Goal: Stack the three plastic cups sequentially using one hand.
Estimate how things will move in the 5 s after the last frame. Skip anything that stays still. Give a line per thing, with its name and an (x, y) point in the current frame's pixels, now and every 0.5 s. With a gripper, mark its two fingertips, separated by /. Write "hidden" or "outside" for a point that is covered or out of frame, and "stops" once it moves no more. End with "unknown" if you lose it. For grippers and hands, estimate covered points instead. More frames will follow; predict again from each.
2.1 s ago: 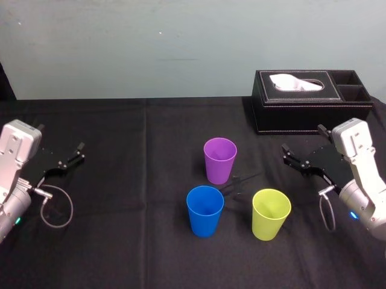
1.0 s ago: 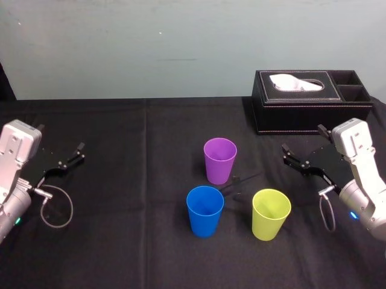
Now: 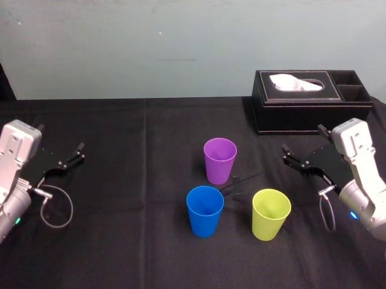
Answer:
robot's right gripper: (283, 143)/(316, 126) (287, 138)/(320, 121) (295, 138)/(329, 118) (300, 159)/(331, 134) (294, 193)/(319, 164) (290, 218)/(313, 189) (285, 233)/(308, 204) (280, 237)/(303, 209) (277, 238)/(299, 209) (272, 237)/(295, 209) (265, 229)/(287, 202)

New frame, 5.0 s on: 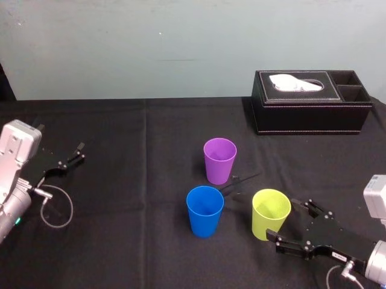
lime green plastic cup: (270, 214) (270, 214) (270, 214) (270, 214) (270, 214) (270, 214) (270, 213) (268, 199) (265, 168) (250, 141) (239, 132)
robot's right gripper: (265, 229)/(287, 202) (260, 223)/(283, 196) (254, 220)/(277, 193) (251, 217)/(274, 191) (251, 217)/(274, 191) (253, 213)/(271, 193) (253, 213)/(271, 194) (252, 205)/(271, 185) (249, 170)/(270, 150) (232, 137)/(254, 119) (221, 128)/(243, 110)

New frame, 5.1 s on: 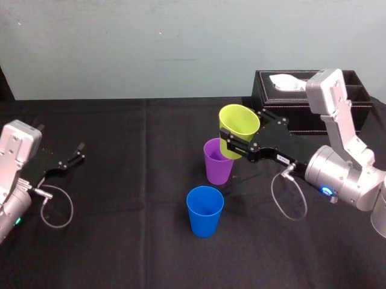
lime green plastic cup: (238, 131) (232, 131) (229, 133) (227, 133) (226, 133) (225, 132) (223, 134) (223, 135) (223, 137) (221, 145) (219, 155)
robot's right gripper: (220, 127)/(241, 110) (214, 128)/(235, 112) (211, 130)/(232, 114) (211, 131)/(231, 115) (210, 128)/(231, 112) (208, 128)/(229, 113) (207, 130)/(227, 115) (206, 131)/(226, 117) (207, 135)/(227, 120) (207, 135)/(227, 120) (204, 138)/(231, 117)

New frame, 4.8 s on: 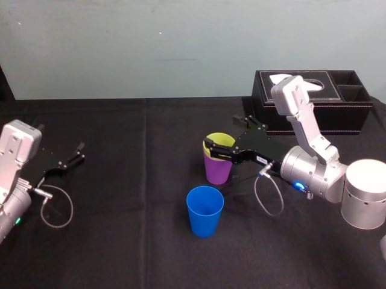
robot's right gripper: (204, 138)/(230, 117) (204, 138)/(231, 117) (206, 139)/(233, 118) (217, 153)/(243, 129) (223, 185)/(247, 157) (216, 214)/(238, 184) (210, 224)/(232, 194) (203, 224)/(224, 195) (195, 220)/(217, 191) (187, 219)/(209, 191) (185, 219)/(207, 191)

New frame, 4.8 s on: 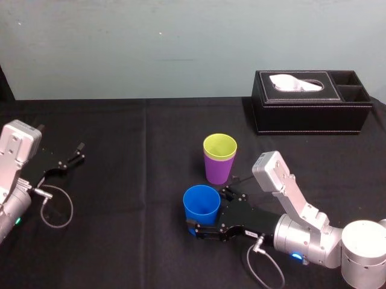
blue plastic cup: (201, 210) (202, 209) (202, 209) (202, 208) (213, 189) (224, 158) (230, 133) (230, 127) (228, 127) (224, 130) (223, 132)
robot's right gripper: (185, 219)/(207, 191) (187, 216)/(205, 193) (188, 214)/(204, 194) (189, 214)/(204, 193) (199, 196)/(216, 176) (210, 159)/(229, 140) (214, 136)/(233, 119) (215, 129)/(235, 112) (212, 129)/(232, 113) (209, 133)/(228, 117) (209, 134)/(228, 118)

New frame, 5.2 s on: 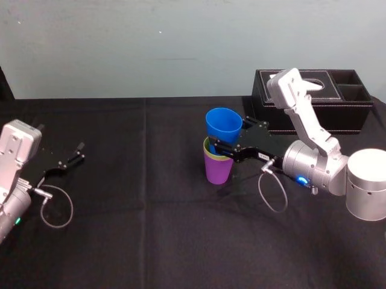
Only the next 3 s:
blue plastic cup: (223, 132) (223, 133) (222, 137) (220, 152) stops
robot's right gripper: (209, 135)/(228, 119) (209, 136)/(227, 121) (208, 136)/(228, 120) (205, 139)/(232, 118) (206, 139)/(232, 118) (225, 129)/(254, 111) (258, 139)/(289, 124)

